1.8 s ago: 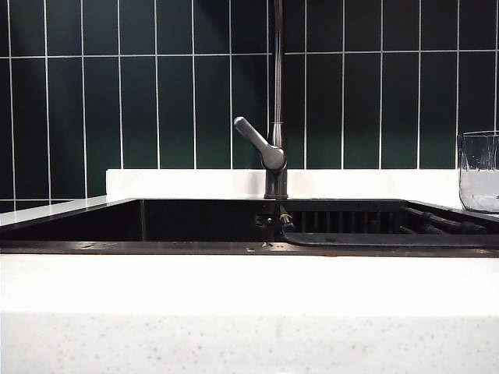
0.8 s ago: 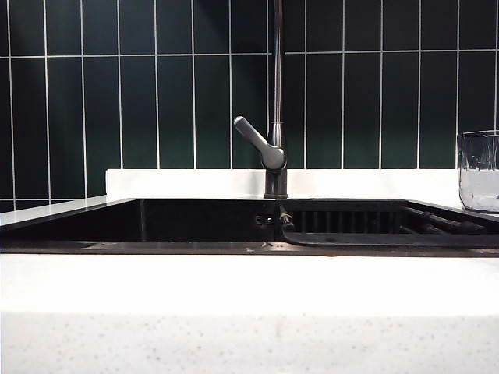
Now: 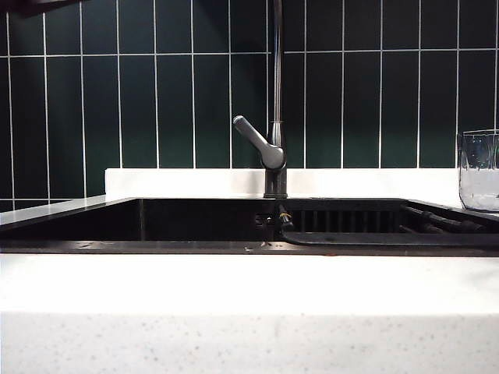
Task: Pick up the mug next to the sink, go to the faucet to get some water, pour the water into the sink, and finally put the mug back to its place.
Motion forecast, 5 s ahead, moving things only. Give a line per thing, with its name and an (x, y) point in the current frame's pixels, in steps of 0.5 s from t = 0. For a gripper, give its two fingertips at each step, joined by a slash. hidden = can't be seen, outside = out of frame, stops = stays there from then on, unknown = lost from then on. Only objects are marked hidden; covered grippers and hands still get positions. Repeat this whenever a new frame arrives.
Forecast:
clear faceted mug: (485, 171) (485, 171) (485, 171) (485, 171) (488, 171) (489, 165) (452, 118) (369, 62) (305, 54) (273, 46) (258, 37)
robot's left gripper: outside outside (176, 26)/(180, 15) (178, 24)/(183, 14) (178, 24)/(183, 14) (178, 24)/(183, 14) (177, 30)/(182, 20) (183, 65)/(189, 56) (180, 39)/(186, 31) (188, 92)/(194, 86) (198, 108)/(204, 103)
robot's right gripper: outside outside outside outside outside outside (497, 110)/outside (377, 79)/(379, 80) (322, 75)/(323, 76) (289, 73)/(290, 74) (276, 58)/(277, 59)

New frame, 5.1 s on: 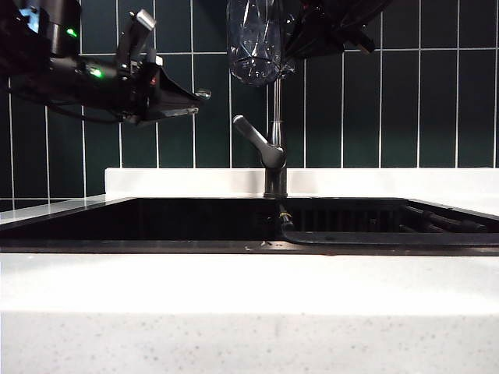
clear faceted mug: (257, 37) (262, 24) (264, 19) (264, 20) (264, 24) (265, 26) (265, 27) (266, 29) (266, 30) (265, 32) (265, 35)
robot's left gripper: (199, 109)/(206, 105) (202, 121)/(208, 117) (219, 133)/(224, 130) (232, 125)/(238, 121) (232, 130)/(244, 122) (248, 130)/(260, 121) (254, 128)/(263, 121) (255, 127)/(261, 119) (259, 127)/(264, 119) (259, 133)/(268, 128) (252, 135)/(262, 133)
robot's right gripper: (275, 57)/(277, 58) (281, 36)/(282, 37) (281, 29)/(282, 30) (281, 30)/(282, 31) (281, 34)/(282, 35) (281, 36)/(283, 37) (281, 36)/(283, 37) (282, 39)/(283, 40) (282, 40)/(283, 41) (282, 41)/(283, 42) (282, 44)/(283, 45)

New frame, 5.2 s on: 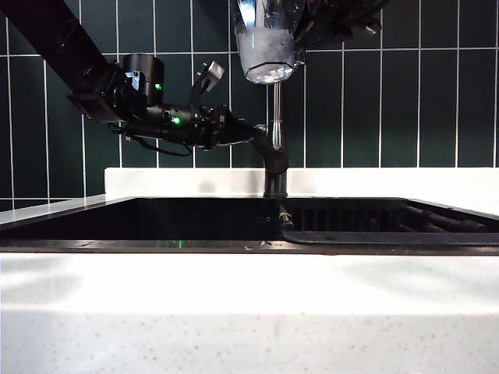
clear faceted mug: (264, 36) (265, 37) (265, 38) (265, 38) (265, 38) (266, 33) (291, 39) (320, 58) (348, 123) (371, 128) (388, 131)
robot's left gripper: (252, 135)/(263, 133) (249, 136)/(261, 134) (243, 119)/(257, 118) (241, 103)/(256, 99) (210, 92)/(220, 89) (197, 50)/(197, 50) (157, 10)/(157, 10) outside outside outside outside
robot's right gripper: (282, 45)/(283, 46) (282, 47)/(283, 47) (282, 46)/(283, 47) (282, 46)/(283, 47) (282, 47)/(283, 48) (282, 42)/(284, 43) (306, 29)/(308, 30) (348, 70)/(350, 70) (362, 108)/(363, 107) (378, 108)/(379, 106) (375, 99)/(376, 97)

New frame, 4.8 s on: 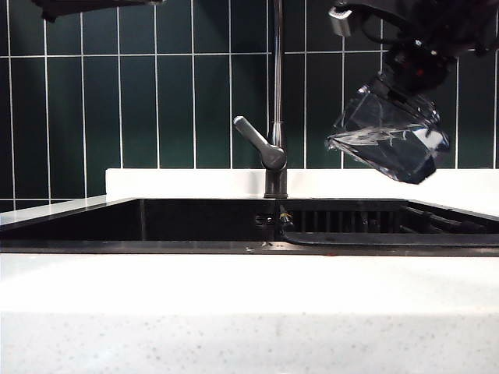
clear faceted mug: (387, 132) (392, 130) (408, 129) (418, 127) (419, 124) (418, 119) (420, 114) (423, 110) (420, 100) (442, 68) (468, 60)
robot's left gripper: outside outside outside outside (102, 18)/(102, 17) (94, 12)/(94, 12) (69, 12)/(69, 12) (58, 19)/(58, 19) (59, 30)/(59, 29) (48, 25)/(48, 25) (48, 30)/(49, 29)
robot's right gripper: (383, 102)/(384, 100) (379, 97)/(379, 95) (390, 95)/(390, 94) (395, 94)/(396, 92) (397, 90)/(397, 88) (387, 86)/(387, 84) (381, 76)/(381, 74) (382, 73)/(382, 71) (385, 63)/(386, 61) (454, 16)/(456, 16) outside

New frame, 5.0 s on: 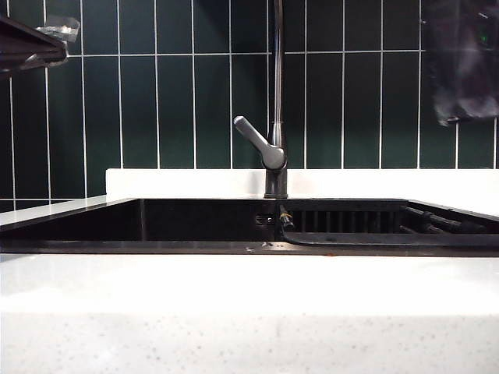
clear faceted mug: (467, 58) (484, 93) (491, 121) (493, 143) (495, 155) (496, 157) (497, 165) (497, 169) stops
robot's left gripper: (48, 30)/(48, 29) (50, 38)/(50, 37) (50, 38)/(50, 38) (50, 38)/(50, 38) (50, 49)/(50, 49) (51, 55)/(51, 55) (51, 64)/(51, 64) (51, 70)/(51, 70) (51, 77)/(51, 77) (51, 81)/(51, 81) (51, 84)/(51, 83)

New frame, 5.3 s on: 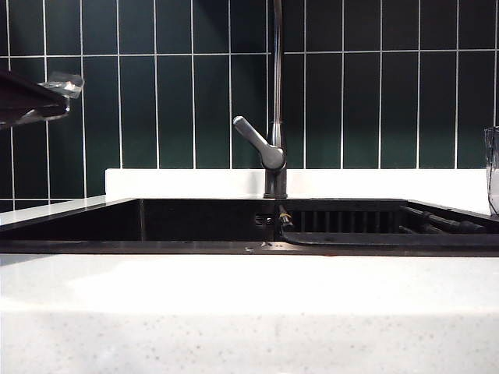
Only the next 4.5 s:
robot's left gripper: (51, 87)/(51, 87) (51, 89)/(51, 88) (51, 93)/(51, 93) (52, 92)/(52, 91) (52, 93)/(52, 93) (46, 76)/(46, 76) (29, 89)/(30, 89) outside outside outside

